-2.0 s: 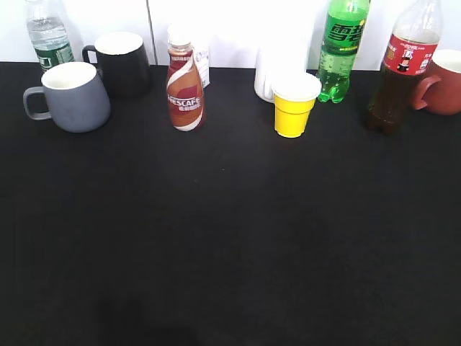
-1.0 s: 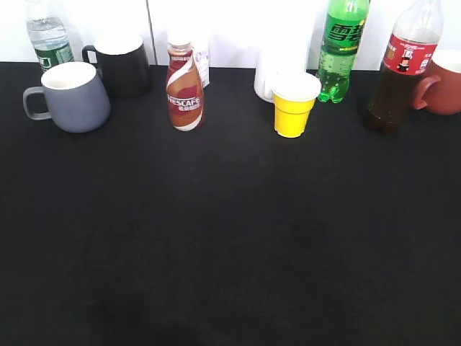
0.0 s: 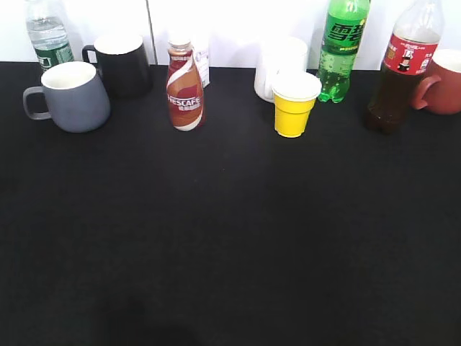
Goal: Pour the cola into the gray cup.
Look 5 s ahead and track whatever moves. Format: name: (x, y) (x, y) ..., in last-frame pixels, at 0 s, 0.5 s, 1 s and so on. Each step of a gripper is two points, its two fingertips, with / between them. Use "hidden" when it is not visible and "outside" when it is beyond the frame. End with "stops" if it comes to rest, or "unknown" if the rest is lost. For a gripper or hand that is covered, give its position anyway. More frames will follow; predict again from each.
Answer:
gray mug: (73, 97) (73, 97) (73, 97) (72, 96) (71, 95) (71, 95) (70, 95) (59, 80) (45, 62) (34, 50) (39, 64)
robot's left gripper: outside outside/(18, 132) (2, 107)/(38, 107) (3, 110)/(35, 110) (11, 101)/(41, 101) (16, 96)/(44, 96) (35, 93)/(38, 93) (10, 44)/(14, 45) outside outside (11, 20)/(14, 22)
robot's right gripper: outside outside outside outside outside outside outside outside outside outside (440, 46)/outside

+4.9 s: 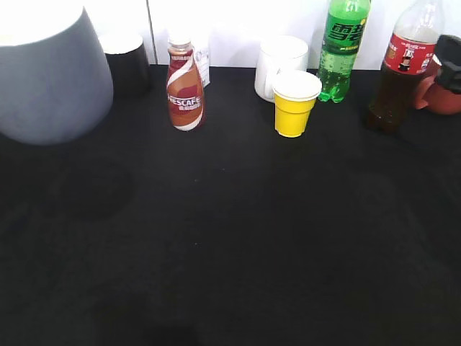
gray mug: (39, 63) (41, 69) (43, 73) (43, 75) (43, 75) (44, 75) (45, 78) (46, 85) (58, 97) (191, 109) (248, 116)
cola bottle with red label: (405, 65) (406, 64) (407, 64) (408, 63) (408, 63) (408, 63) (408, 63) (407, 65) (413, 26) (391, 35) (386, 38)
robot's left gripper: (9, 19)/(12, 21) (12, 20)/(15, 22) (15, 22)/(18, 24) (15, 21)/(18, 23) (15, 21)/(18, 23) (15, 20)/(18, 22) (16, 20)/(19, 22) (22, 31)/(25, 33) (37, 44)/(40, 46) (186, 48)/(188, 51) (257, 71)/(258, 74)
robot's right gripper: (445, 46)/outside (412, 125)/(437, 123) (385, 121)/(417, 118) (388, 94)/(420, 93) (383, 94)/(425, 93) (378, 102)/(416, 103) (381, 78)/(417, 78) (382, 78)/(408, 78) (382, 42)/(410, 35) (352, 65)/(377, 47) (370, 70)/(394, 38)

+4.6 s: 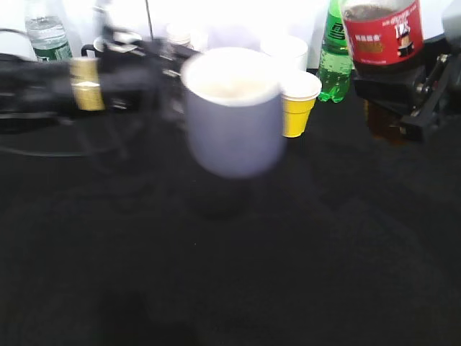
gray mug: (230, 112) (255, 117) (279, 123) (281, 104) (281, 99) (281, 108) (281, 117) (280, 124) (278, 131) (277, 138) (276, 147)
cola bottle with red label: (384, 40) (387, 38) (390, 36) (395, 41) (398, 48) (403, 55) (402, 51) (401, 53) (401, 54) stops
robot's left gripper: (236, 68)/(237, 70) (283, 64)/(285, 67) (287, 79)/(288, 81) (277, 69)/(278, 71) (275, 63)/(276, 65) (280, 68)/(281, 70) (289, 76)/(290, 79) (284, 87)/(285, 90) (285, 87)/(286, 89) (284, 97)/(285, 100) (284, 111)/(285, 113)
robot's right gripper: (360, 82)/(385, 59) (377, 43)/(402, 9) (389, 70)/(407, 32) (405, 70)/(419, 31) (410, 70)/(420, 30) (417, 69)/(423, 29) (419, 59)/(423, 20) (420, 59)/(424, 20) (421, 58)/(423, 21) stops

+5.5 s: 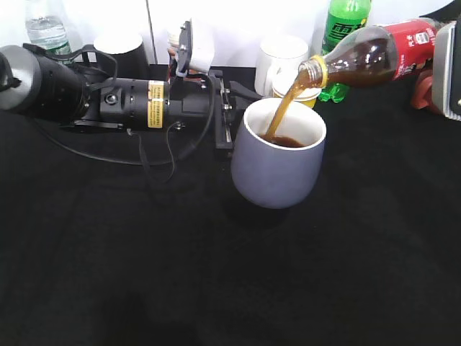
gray mug: (276, 151) (276, 153) (236, 110) hidden (28, 26) (69, 59) (91, 87) (104, 103) stops
cola bottle with red label: (398, 51) (392, 44) (432, 0) (440, 0) (460, 0) (460, 0) (460, 0) (460, 0) (460, 0) (459, 4) (454, 25)
robot's left gripper: (284, 111)/(285, 113) (284, 112)/(285, 115) (236, 77)/(237, 79) outside outside (36, 43)/(39, 43) (74, 90)/(76, 91) (70, 86)/(83, 87) (68, 87)/(86, 89) (51, 110)/(70, 112) outside
robot's right gripper: (429, 55)/(431, 18) (418, 54)/(421, 16) outside outside outside outside outside outside outside outside (437, 40)/outside

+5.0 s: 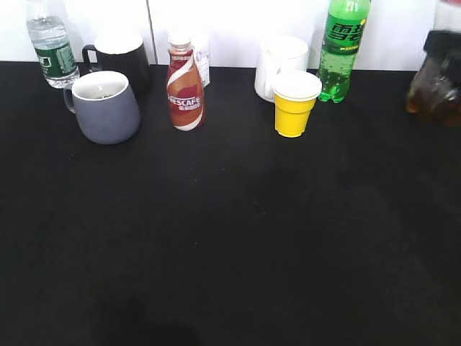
cola bottle with red label: (454, 25) (435, 45) (416, 64) (406, 73) (403, 73) (400, 74) stops
robot's right gripper: (437, 40)/outside (393, 68)/(419, 66) (387, 85)/(412, 84) (366, 99)/(393, 98) (356, 104)/(396, 104) (390, 117)/(434, 115) outside stops

